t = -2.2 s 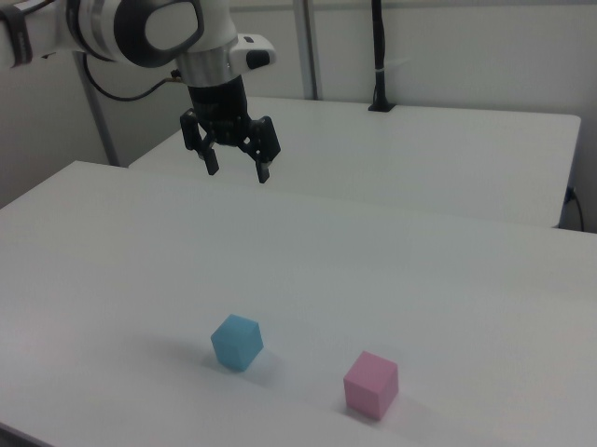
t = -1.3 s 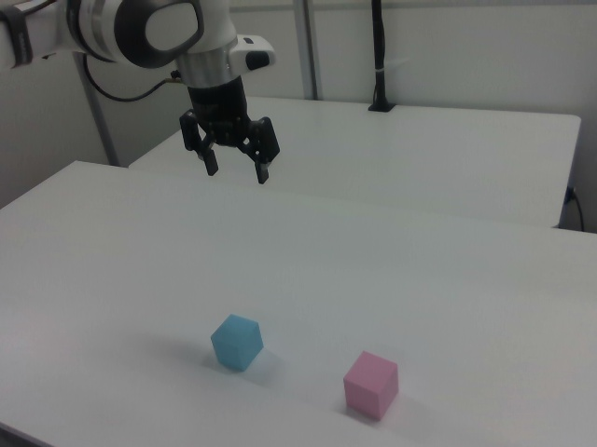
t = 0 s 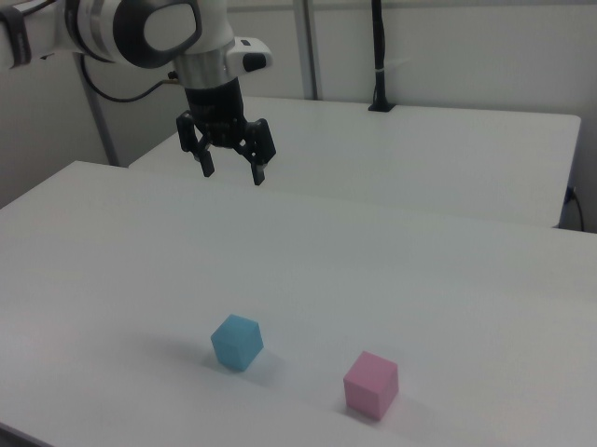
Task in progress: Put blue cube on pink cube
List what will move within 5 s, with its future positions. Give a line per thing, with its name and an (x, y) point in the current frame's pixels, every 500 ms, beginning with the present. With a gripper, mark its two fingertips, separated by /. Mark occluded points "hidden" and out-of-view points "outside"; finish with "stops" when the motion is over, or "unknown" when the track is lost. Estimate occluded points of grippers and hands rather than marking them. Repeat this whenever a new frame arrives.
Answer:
blue cube: (237, 343) (237, 343) (237, 343) (237, 343) (237, 343) (237, 343) (237, 343) (237, 343) (237, 343) (237, 343) (245, 328)
gripper: (257, 182)/(210, 175) (255, 174)/(208, 167) (252, 173)/(205, 166) (243, 182)/(195, 174) (235, 183)/(187, 175) (196, 195)/(148, 186) (202, 269)/(159, 255) (231, 321)/(191, 303) (255, 338)/(216, 323) (254, 339)/(214, 326) (249, 347)/(209, 336)

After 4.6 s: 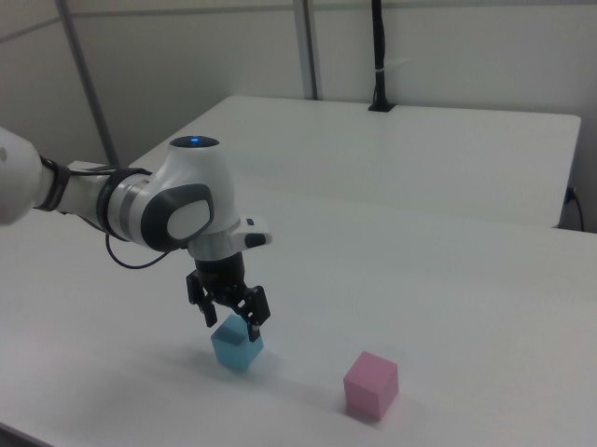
blue cube: (237, 343) (247, 325) (257, 307) (271, 290) (304, 279) (335, 301) (361, 330) (367, 344) (373, 358) (369, 356) (365, 355)
gripper: (252, 339)/(212, 326) (247, 348)/(213, 339) (246, 327)/(223, 320) (275, 291)/(251, 285) (309, 277)/(281, 272) (344, 304)/(312, 299) (374, 339)/(343, 331) (383, 355)/(351, 345) (384, 365)/(353, 355) (379, 365)/(346, 355) (390, 361)/(337, 345)

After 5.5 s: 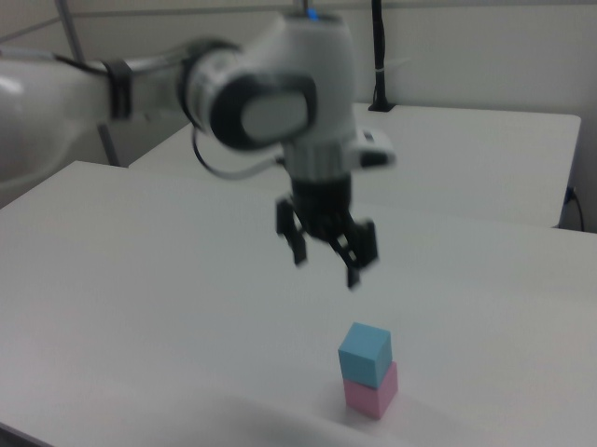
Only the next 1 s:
gripper: (351, 286)/(302, 265) (236, 178)/(199, 157) (210, 161)/(168, 155)

